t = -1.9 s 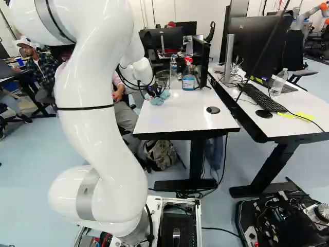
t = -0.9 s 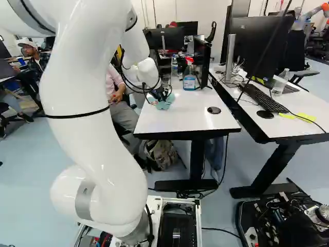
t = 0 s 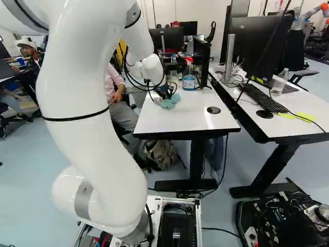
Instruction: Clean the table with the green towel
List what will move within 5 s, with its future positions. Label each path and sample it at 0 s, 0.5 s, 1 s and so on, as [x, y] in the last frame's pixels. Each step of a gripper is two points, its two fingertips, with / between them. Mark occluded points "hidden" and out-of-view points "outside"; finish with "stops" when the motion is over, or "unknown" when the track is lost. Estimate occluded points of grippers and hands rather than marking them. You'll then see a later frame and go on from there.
green towel: [168, 101] [165, 101] [162, 100] [160, 99] [158, 99] [156, 101] [155, 103] [157, 101] [161, 98] [165, 94] [166, 93]
robot's right gripper: [169, 104]/[171, 104] [166, 104]/[168, 104] [162, 103]/[164, 103] [160, 100]/[162, 100] [159, 100]/[161, 100] [156, 104]/[158, 104] [156, 105]/[158, 105] [156, 104]/[158, 104] [163, 99]/[165, 99] [166, 93]/[168, 93] [167, 94]/[168, 94]

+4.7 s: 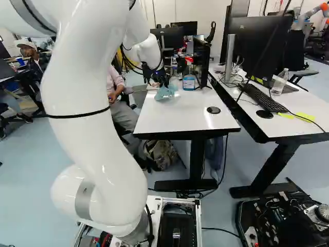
green towel: [166, 92] [166, 94] [166, 95] [166, 96] [166, 96] [165, 97] [162, 96] [158, 97] [156, 99] [161, 101] [168, 100]
robot's right gripper: [166, 94]/[168, 94] [167, 95]/[169, 95] [167, 98]/[169, 98] [168, 99]/[169, 99] [167, 101]/[169, 101] [167, 103]/[169, 103] [163, 102]/[165, 102] [157, 103]/[158, 103] [157, 106]/[159, 106] [163, 107]/[165, 107] [171, 106]/[172, 106]

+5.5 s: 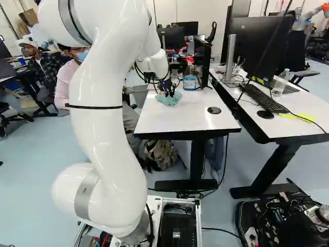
green towel: [169, 98] [163, 98] [157, 98] [159, 100] [160, 100] [160, 101] [160, 101] [158, 101] [156, 100] [156, 99] [163, 99]
robot's right gripper: [171, 104]/[173, 104] [165, 103]/[167, 103] [159, 104]/[160, 104] [160, 107]/[162, 107] [163, 107]/[165, 107] [163, 104]/[165, 104] [161, 104]/[163, 104] [158, 103]/[160, 103] [156, 101]/[158, 100] [156, 101]/[158, 100] [162, 101]/[164, 101]

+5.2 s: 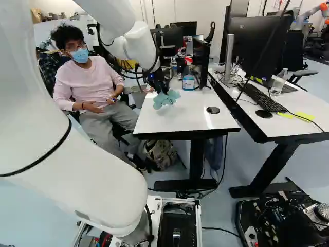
green towel: [166, 99] [175, 99] [184, 99] [194, 100] [204, 101] [214, 102] [218, 103] [218, 103] [217, 110] [215, 119] [215, 119]
robot's right gripper: [166, 101]/[168, 101] [174, 101]/[177, 101] [183, 102]/[185, 102] [192, 102]/[195, 102] [202, 103]/[205, 103] [212, 104]/[215, 105] [218, 105]/[221, 106] [218, 105]/[221, 106] [214, 104]/[224, 106] [207, 100]/[232, 107] [205, 100]/[231, 106]

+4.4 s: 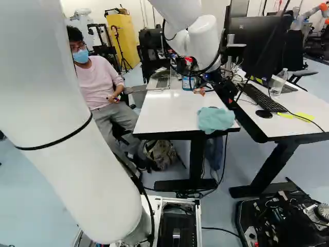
robot's right gripper: [207, 100]/[232, 107] [206, 100]/[231, 106] [201, 100]/[226, 106] [193, 101]/[217, 106] [182, 102]/[204, 106] [167, 105]/[189, 108] [156, 108]/[177, 110] [148, 111]/[170, 112] [143, 113]/[166, 113] [142, 113]/[165, 113] unknown

